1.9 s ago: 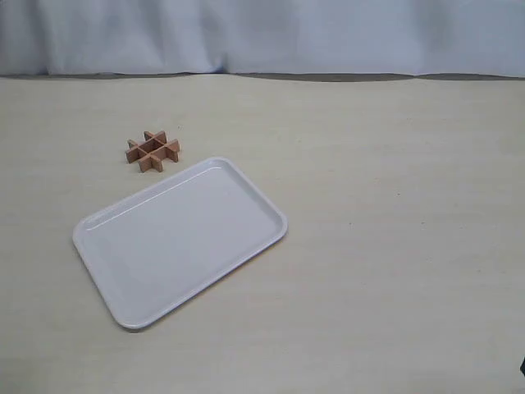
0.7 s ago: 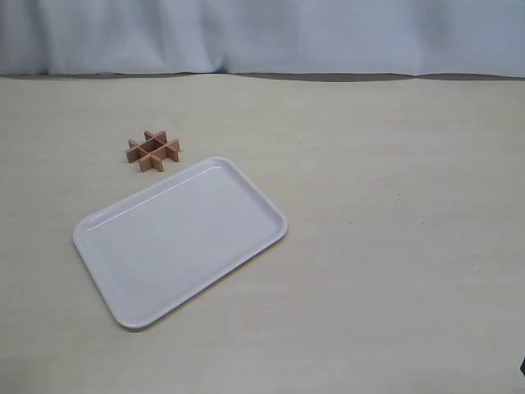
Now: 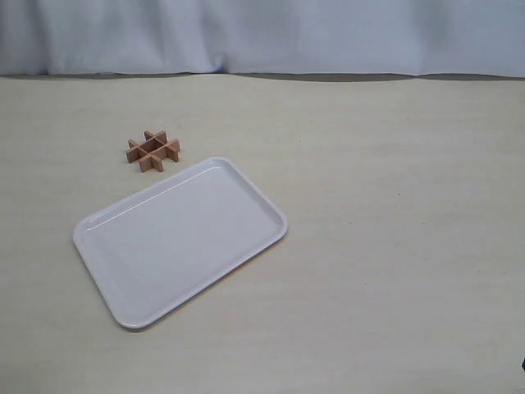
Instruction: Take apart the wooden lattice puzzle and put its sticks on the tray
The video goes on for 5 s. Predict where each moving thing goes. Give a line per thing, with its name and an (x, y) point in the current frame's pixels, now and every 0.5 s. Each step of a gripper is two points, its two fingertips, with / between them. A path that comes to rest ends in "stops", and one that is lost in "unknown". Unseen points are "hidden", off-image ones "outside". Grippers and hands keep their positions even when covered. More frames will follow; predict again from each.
notched wooden stick: (147, 146) (147, 146) (147, 146) (147, 146) (147, 146) (147, 146) (147, 146) (144, 144) (140, 140) (135, 112) (180, 100)
robot's left gripper: outside outside outside outside (121, 81)/(121, 81) (105, 122)/(126, 135) (111, 127)/(132, 140) (115, 148)/(135, 160) (123, 155)/(126, 156) (117, 123)/(120, 124) (160, 112)/(162, 114)

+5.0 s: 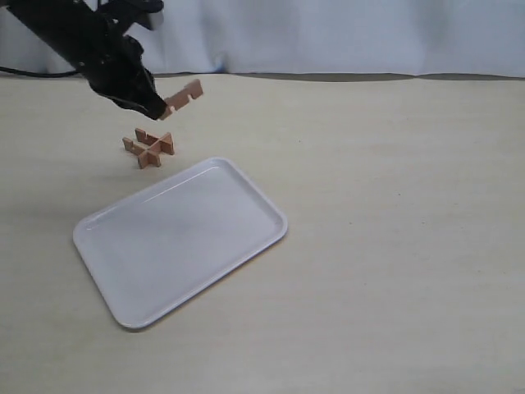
notched wooden stick: (180, 100) (161, 153) (142, 206) (123, 259) (123, 259) (123, 259) (123, 259) (123, 259) (123, 259) (123, 259) (128, 258)
notched wooden stick: (155, 150) (155, 150) (155, 150) (155, 150) (155, 150) (155, 150) (155, 150) (154, 138) (163, 124) (233, 155) (236, 198)
robot's left gripper: (160, 112)/(162, 114) (239, 154)/(241, 156) (233, 176)/(238, 183) (209, 131)/(224, 157) (134, 46)/(161, 70) (117, 112)/(143, 126) (129, 150)/(151, 162) (140, 162)/(143, 164) (134, 117)/(137, 119) (208, 170)/(210, 173) (211, 194)/(214, 198)

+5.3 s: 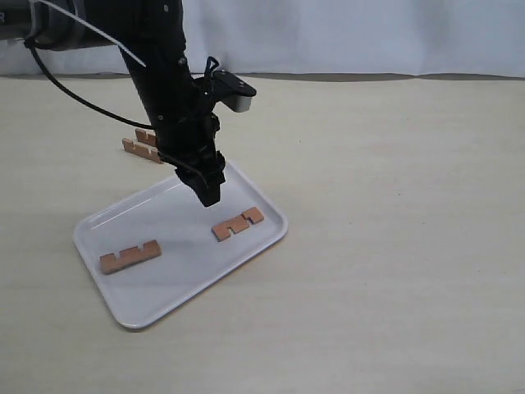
notched wooden stick: (130, 257) (141, 251) stops
robot's left gripper: (197, 184)/(213, 206) (133, 121)/(165, 133) (97, 102)/(133, 98) (120, 153)/(153, 143) (124, 161)/(156, 150) (123, 156)/(156, 146) (122, 150)/(155, 140) (123, 162)/(147, 155) (122, 161)/(137, 158) (116, 164)/(132, 162) (140, 159)/(155, 160)

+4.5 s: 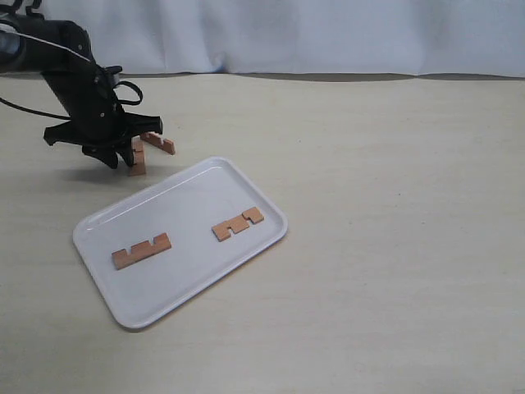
notched wooden stick: (136, 158) (136, 158) (136, 158) (136, 158) (136, 158) (134, 158) (180, 211) (194, 229) stops
robot's left gripper: (116, 164)/(132, 162) (140, 159)/(155, 160) (114, 159)/(130, 160) (119, 159)/(135, 158) (121, 161)/(150, 160) (126, 168)/(145, 167) (163, 205)/(180, 213) (177, 223)/(196, 238) (155, 116)/(193, 136) (135, 139)/(172, 128) (153, 158)/(153, 158)

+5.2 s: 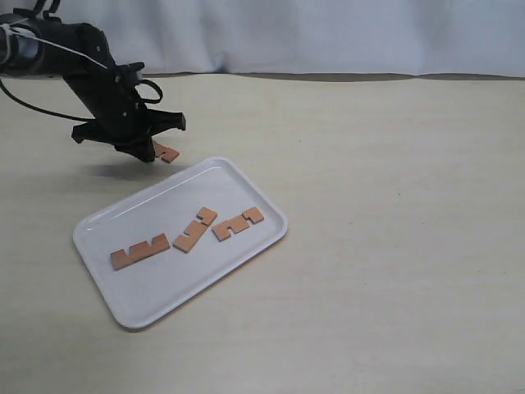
notched wooden stick: (157, 149) (157, 149) (157, 149) (157, 149) (147, 147) (134, 145) (127, 145) (124, 145) (125, 145) (132, 131) hidden
robot's left gripper: (151, 157)/(151, 157) (146, 125)/(166, 123) (129, 131)/(168, 126) (142, 154)/(180, 147) (119, 159)/(159, 158) (126, 140)/(165, 139) (122, 153)/(159, 143) (110, 157)/(143, 152) (119, 157)/(137, 155) (120, 141)/(139, 144) (165, 163)/(184, 172)

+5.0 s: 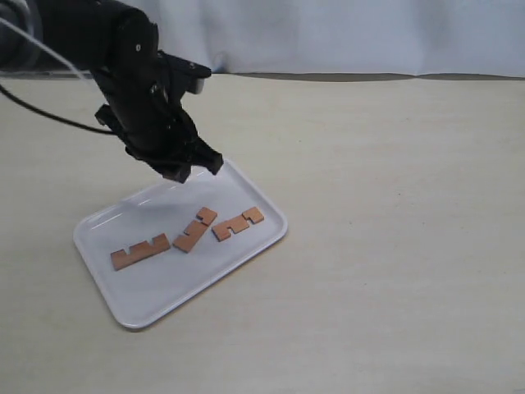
robot's left gripper: (166, 170)/(185, 178) (164, 205)/(183, 215) (149, 216)/(181, 233) (161, 212)/(161, 212) (24, 207)/(24, 207) outside outside outside outside stops

